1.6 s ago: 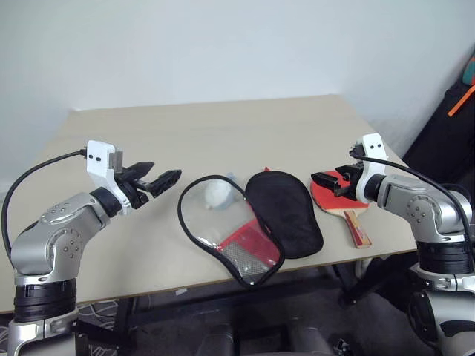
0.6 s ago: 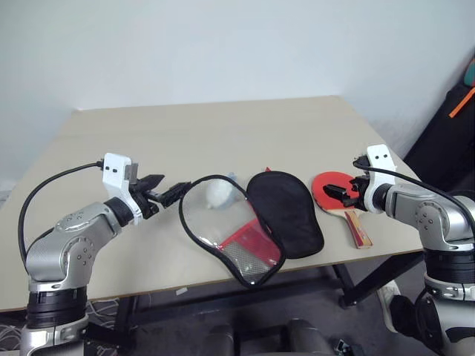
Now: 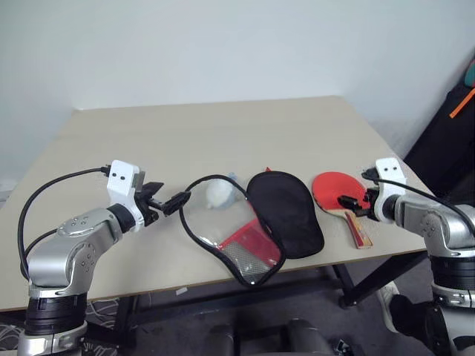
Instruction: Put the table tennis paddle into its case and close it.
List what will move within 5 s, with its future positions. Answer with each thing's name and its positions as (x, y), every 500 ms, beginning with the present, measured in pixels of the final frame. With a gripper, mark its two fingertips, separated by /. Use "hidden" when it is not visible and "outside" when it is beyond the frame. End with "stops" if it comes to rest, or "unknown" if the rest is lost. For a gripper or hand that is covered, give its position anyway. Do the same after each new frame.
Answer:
red table tennis paddle: (342, 202) (342, 202) (342, 202) (341, 201) (328, 194) (290, 180) (280, 193) (272, 202) stops
left gripper: (164, 183)/(191, 193) (167, 186)/(193, 196) (169, 187)/(195, 198) (170, 187)/(196, 197) (171, 188)/(197, 198) (170, 189)/(196, 200) (170, 189)/(195, 200) (169, 190)/(195, 200) (169, 190)/(195, 200) (160, 189)/(185, 198) (168, 203)/(184, 208)
right gripper: (338, 198)/(364, 193) (339, 212)/(365, 206) (340, 222)/(364, 217) (342, 220)/(357, 216) (331, 214)/(343, 210) (296, 204)/(307, 200) (289, 216)/(300, 211) (283, 225)/(294, 220) (281, 221)/(294, 216) (272, 216)/(297, 207) (287, 188)/(311, 179)

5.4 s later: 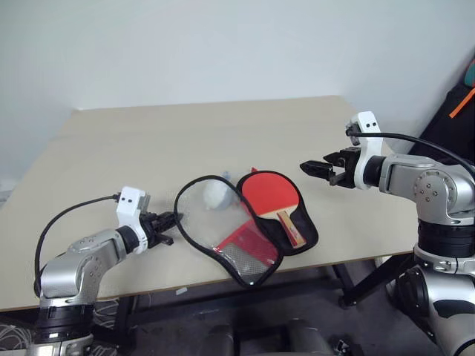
red table tennis paddle: (272, 202) (275, 203) (276, 203) (277, 203) (282, 205) (284, 205) (284, 207) (283, 219) (286, 252) stops
red and black paddle case: (246, 225) (277, 202) (280, 210) (281, 210) (286, 211) (287, 212) (287, 214) (286, 228) (287, 267) stops
white and blue plush zipper charm: (218, 193) (223, 187) (225, 186) (225, 186) (231, 187) (233, 188) (233, 188) (230, 194) (229, 220) stops
left gripper: (175, 214)/(183, 215) (260, 195)/(269, 199) (264, 214)/(272, 218) (272, 248)/(281, 254) (282, 240)/(289, 245) (292, 237)/(299, 241) (278, 240)/(284, 243) (275, 258)/(280, 262) (267, 300)/(272, 306) (269, 290)/(274, 306) (270, 266)/(279, 269)
right gripper: (300, 165)/(323, 157) (314, 155)/(338, 148) (318, 155)/(344, 149) (308, 158)/(332, 152) (305, 159)/(330, 154) (303, 159)/(328, 154) (303, 156)/(328, 152) (295, 161)/(320, 154) (283, 168)/(307, 158) (279, 170)/(302, 161) (270, 170)/(291, 160)

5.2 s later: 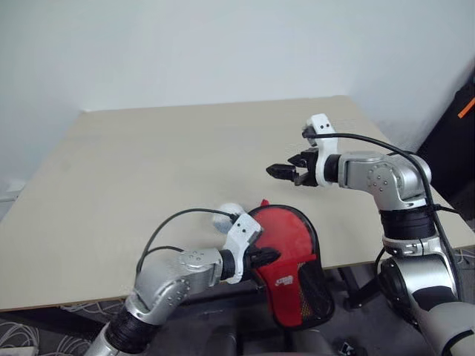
red table tennis paddle: (284, 251) (284, 251) (284, 251) (284, 250) (285, 250) (286, 249) (287, 247) (289, 246) (290, 245) stops
red and black paddle case: (286, 266) (286, 266) (286, 266) (287, 265) (288, 262) (288, 260) (289, 259) (290, 257) (291, 257) stops
white and blue plush zipper charm: (229, 218) (230, 218) (231, 217) (232, 215) (232, 212) (234, 203) (242, 186) (266, 172) (294, 173) (323, 190) (343, 213)
left gripper: (270, 256)/(281, 254) (280, 258)/(291, 255) (282, 259)/(293, 255) (283, 259)/(293, 255) (284, 256)/(294, 252) (284, 254)/(295, 250) (284, 252)/(295, 247) (284, 248)/(294, 243) (281, 242)/(290, 237) (280, 238)/(289, 233) (281, 237)/(290, 232)
right gripper: (266, 170)/(287, 160) (237, 194)/(253, 182) (222, 213)/(238, 197) (222, 213)/(237, 199) (226, 209)/(236, 199) (230, 199)/(238, 193) (238, 182)/(245, 177) (262, 173)/(266, 167) (292, 176)/(294, 169) (321, 194)/(322, 187) (342, 213)/(345, 206)

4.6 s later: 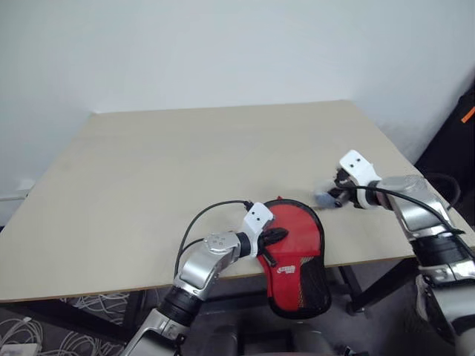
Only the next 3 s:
white and blue plush zipper charm: (329, 195) (347, 218) (347, 250) (348, 282) (347, 313) (334, 331) hidden
left gripper: (280, 237)/(289, 232) (281, 237)/(290, 231) (282, 237)/(291, 232) (282, 237)/(291, 232) (283, 237)/(292, 232) (283, 231)/(292, 233) (278, 217)/(292, 232)
right gripper: (327, 199)/(328, 192) (346, 217)/(349, 210) (350, 250)/(352, 240) (354, 284)/(356, 271) (355, 317)/(355, 300) (345, 321)/(342, 292) (325, 268)/(323, 232)

